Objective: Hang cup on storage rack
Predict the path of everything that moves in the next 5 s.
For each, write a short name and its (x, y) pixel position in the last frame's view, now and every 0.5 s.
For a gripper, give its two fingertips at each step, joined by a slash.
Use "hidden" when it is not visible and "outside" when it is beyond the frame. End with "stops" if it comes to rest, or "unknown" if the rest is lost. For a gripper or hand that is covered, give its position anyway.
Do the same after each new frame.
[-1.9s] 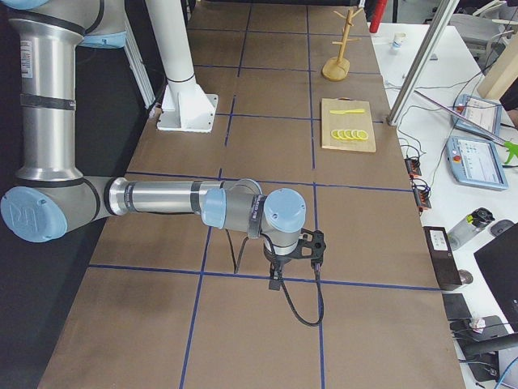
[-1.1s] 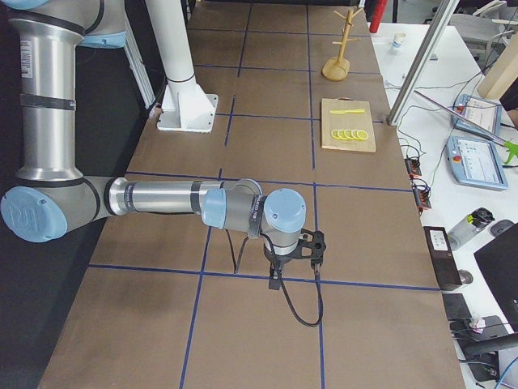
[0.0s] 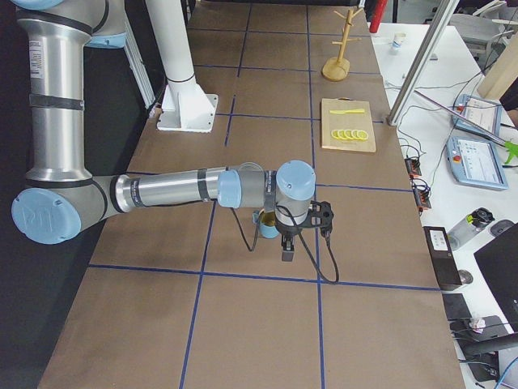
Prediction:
blue cup with yellow interior: (268, 223) (268, 223) (268, 223) (268, 223) (268, 223) (271, 220) (278, 189) (287, 152) (295, 116) (290, 112) (285, 109)
robot's right gripper: (286, 228)/(286, 256) (285, 206)/(284, 231) (281, 206)/(280, 229) (274, 215)/(273, 238) (272, 221)/(271, 239) (272, 226)/(272, 227) (282, 200)/(282, 201) (303, 153)/(303, 154) (296, 120)/(296, 120) (288, 108)/(288, 109) (282, 108)/(282, 108)

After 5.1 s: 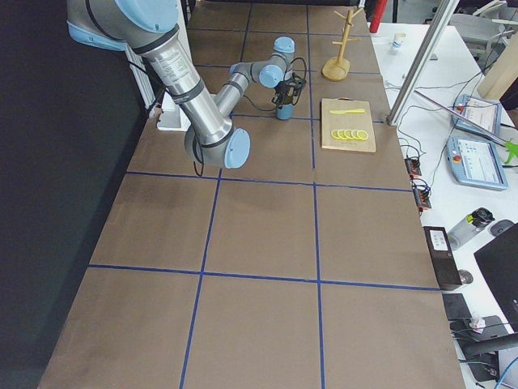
robot's left gripper: outside outside outside outside (299, 10)/(295, 16) (293, 35)/(289, 40) (296, 53)/(289, 58) (292, 72)/(281, 74) (285, 87)/(272, 88) (279, 97)/(265, 98) (281, 101)/(268, 103)
robot's right gripper: (281, 108)/(280, 108) (279, 108)/(278, 109) (279, 109)/(277, 111) (282, 98)/(273, 108) (286, 92)/(275, 103) (292, 98)/(282, 111) (300, 107)/(295, 122) (308, 121)/(308, 138) (312, 139)/(317, 157) (313, 147)/(319, 167) (314, 147)/(319, 167)

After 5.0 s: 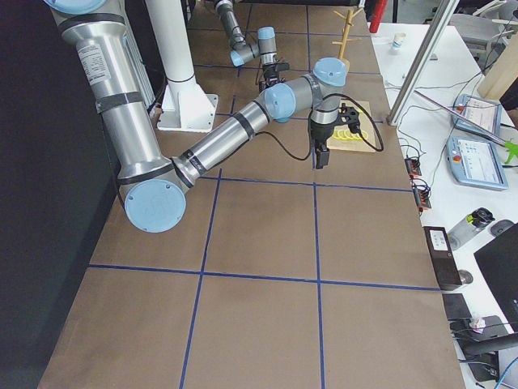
blue cup with yellow interior: (282, 109) hidden hidden hidden hidden (324, 63) (334, 48) (343, 34) (345, 31) (347, 28) (349, 25)
robot's left gripper: (281, 101)/(268, 103) (282, 104)/(271, 107) (277, 106)/(274, 107) (280, 99)/(277, 99) (297, 83)/(295, 83) (314, 65)/(314, 64) (324, 49)/(326, 47) (335, 36)/(337, 32) (341, 25)/(343, 20) (341, 26)/(342, 21) (342, 30)/(343, 25)
robot's right gripper: (314, 147)/(319, 167) (314, 148)/(319, 168) (314, 148)/(319, 168) (317, 149)/(323, 169) (319, 167)/(329, 188) (307, 191)/(316, 217) (303, 194)/(311, 220) (304, 193)/(312, 219) (305, 191)/(314, 217) stops

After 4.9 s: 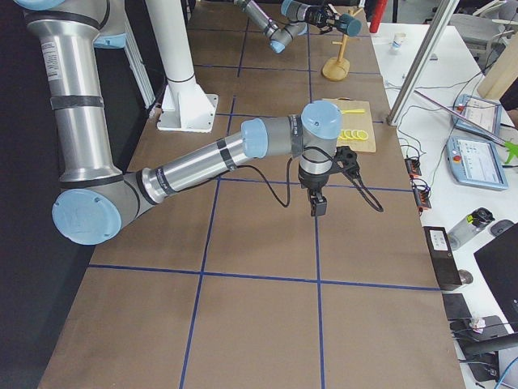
blue cup with yellow interior: (349, 25) (351, 26) (352, 27) (354, 27) (356, 27) (359, 27) (360, 25) (358, 25) (355, 25) stops
robot's left gripper: (341, 28)/(343, 23) (343, 33)/(345, 28) (346, 31)/(347, 27) (347, 31)/(349, 26) (351, 32)/(352, 28) (353, 30)/(354, 25) (354, 29)/(355, 24) (353, 28)/(354, 24) (350, 28)/(352, 24) stops

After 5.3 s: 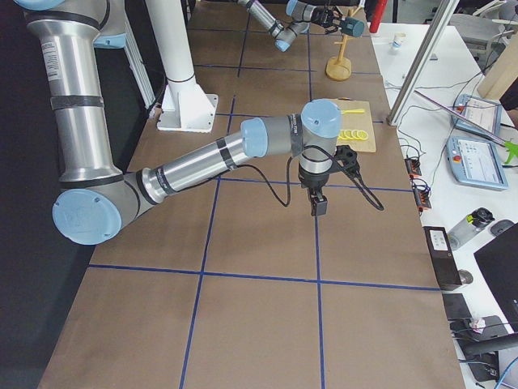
robot's left gripper: (347, 28)/(349, 24) (346, 29)/(348, 24) (344, 32)/(347, 22) (343, 32)/(348, 20) (334, 28)/(341, 9) (325, 18)/outside outside outside outside outside outside
robot's right gripper: (306, 188)/(315, 213) (306, 188)/(315, 213) (306, 188)/(316, 213) (306, 187)/(316, 213) (306, 188)/(316, 213) (307, 188)/(316, 213) (307, 188)/(316, 213) (307, 191)/(317, 216) (306, 193)/(316, 218) (306, 195)/(315, 220) (299, 207)/(305, 234)

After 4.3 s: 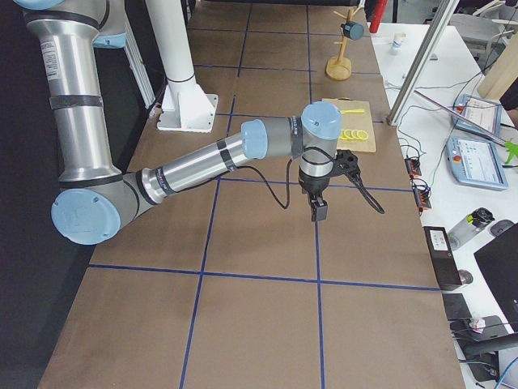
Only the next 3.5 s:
robot's left gripper: outside outside outside/(286, 3) outside/(281, 5) outside outside stops
robot's right gripper: (306, 194)/(315, 219) (303, 200)/(310, 226) (295, 212)/(300, 239) (289, 216)/(292, 245) (289, 219)/(291, 248) (289, 225)/(290, 254) (293, 247)/(295, 277) (293, 252)/(296, 282)

